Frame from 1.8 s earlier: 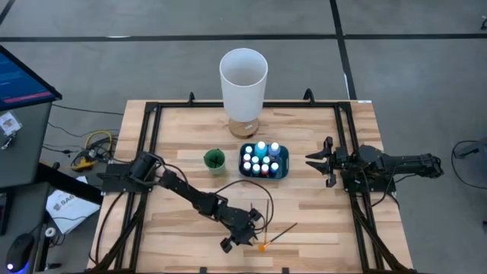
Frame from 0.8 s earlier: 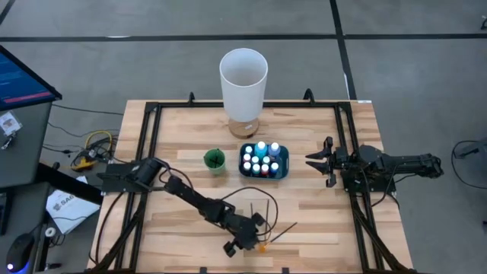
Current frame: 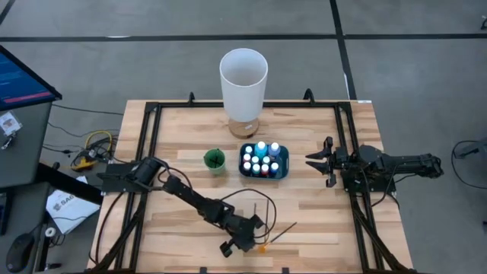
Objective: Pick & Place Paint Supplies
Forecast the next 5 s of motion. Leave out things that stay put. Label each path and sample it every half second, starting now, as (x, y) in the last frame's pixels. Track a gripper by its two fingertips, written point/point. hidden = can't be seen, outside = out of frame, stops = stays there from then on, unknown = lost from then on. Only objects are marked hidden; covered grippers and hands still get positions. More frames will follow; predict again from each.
small dark paintbrush: (254, 221) (255, 217) (255, 211) (253, 211) (253, 211) hidden hidden hidden hidden hidden (238, 201)
robot's left gripper: (253, 246)/(253, 246) (256, 239)/(256, 239) (263, 233)/(263, 233) (259, 232)/(257, 235) (259, 229)/(254, 234) (254, 229)/(251, 232) (251, 229)/(251, 229) (258, 223)/(258, 223) (258, 224)/(258, 224) (261, 214)/(261, 214) (246, 195)/(246, 195)

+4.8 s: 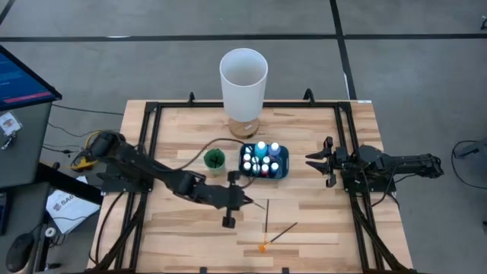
small dark paintbrush: (252, 202) (218, 198) (218, 198) hidden hidden hidden hidden hidden hidden hidden (207, 152)
robot's left gripper: (253, 202)/(253, 202) (240, 186)/(240, 186) (232, 193)/(232, 194) (241, 202)/(240, 210) (244, 198)/(243, 206) (240, 203)/(239, 207) (239, 206)/(239, 206) (242, 206)/(242, 206) (242, 182)/(242, 182) (212, 146)/(212, 146) (211, 141)/(211, 141)

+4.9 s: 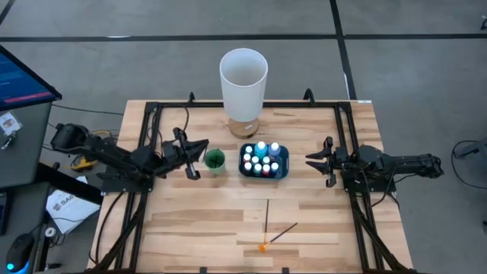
small dark paintbrush: (205, 151) (214, 154) (218, 157) stops
robot's left gripper: (209, 141)/(209, 141) (219, 144)/(219, 144) (225, 147)/(225, 148) (228, 155)/(230, 163) (250, 195)/(249, 204) (261, 219)/(261, 230) (267, 232)/(268, 243) (265, 247)/(267, 255) (263, 254)/(261, 262) (266, 236)/(265, 248) (265, 238)/(263, 250)

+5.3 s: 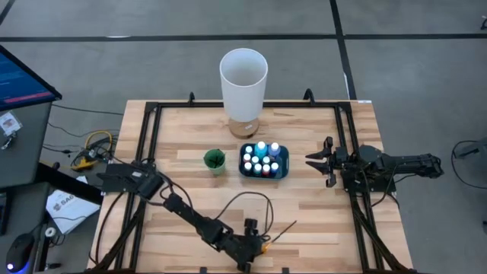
wide orange-bristled paintbrush: (279, 236) (278, 235) (277, 234) (276, 234) (276, 234) (276, 234) (276, 234) (276, 234) (276, 233) (273, 231) (261, 232)
thin orange-tipped paintbrush: (266, 221) (266, 219) (266, 217) (266, 216) (266, 216) (266, 216) (266, 216) (266, 216) (266, 214) (266, 211) (264, 210)
robot's left gripper: (265, 241)/(263, 252) (263, 242)/(263, 247) (260, 242)/(260, 242) (249, 238)/(249, 238) (261, 244)/(260, 251) (263, 235)/(263, 248) (261, 233)/(261, 246) (259, 235)/(259, 247) (256, 233)/(257, 239) (254, 237)/(254, 237) (247, 238)/(247, 238)

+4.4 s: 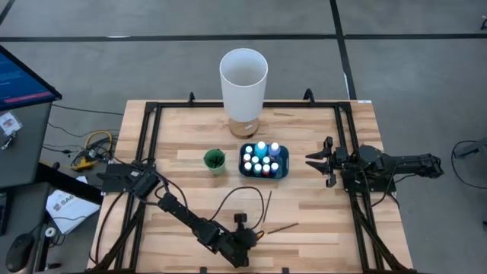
wide orange-bristled paintbrush: (275, 231) (264, 231) (252, 232) (243, 233) (243, 232) (243, 232) (243, 232) (243, 231) (243, 230) (237, 221) (229, 213)
robot's left gripper: (254, 237)/(254, 238) (250, 238)/(250, 238) (232, 236)/(232, 236) (221, 237)/(221, 237) (219, 234)/(220, 242) (225, 231)/(227, 246) (221, 231)/(223, 242) (220, 233)/(221, 234) (222, 233)/(222, 233) (224, 223)/(224, 223) (225, 207)/(225, 207)

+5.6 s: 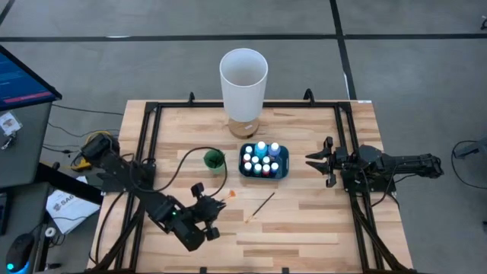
wide orange-bristled paintbrush: (218, 202) (216, 204) (214, 206) (214, 206) (214, 207) (214, 180) (212, 161) (207, 151) (207, 153) (212, 153) (216, 153)
robot's left gripper: (225, 204)/(225, 204) (229, 195)/(233, 205) (231, 189)/(235, 199) (232, 195)/(233, 199) (233, 200)/(233, 200) (237, 186)/(237, 186) (219, 146)/(219, 146) (209, 144)/(209, 144) (209, 144)/(209, 144) (219, 146)/(219, 146) (221, 144)/(222, 146)

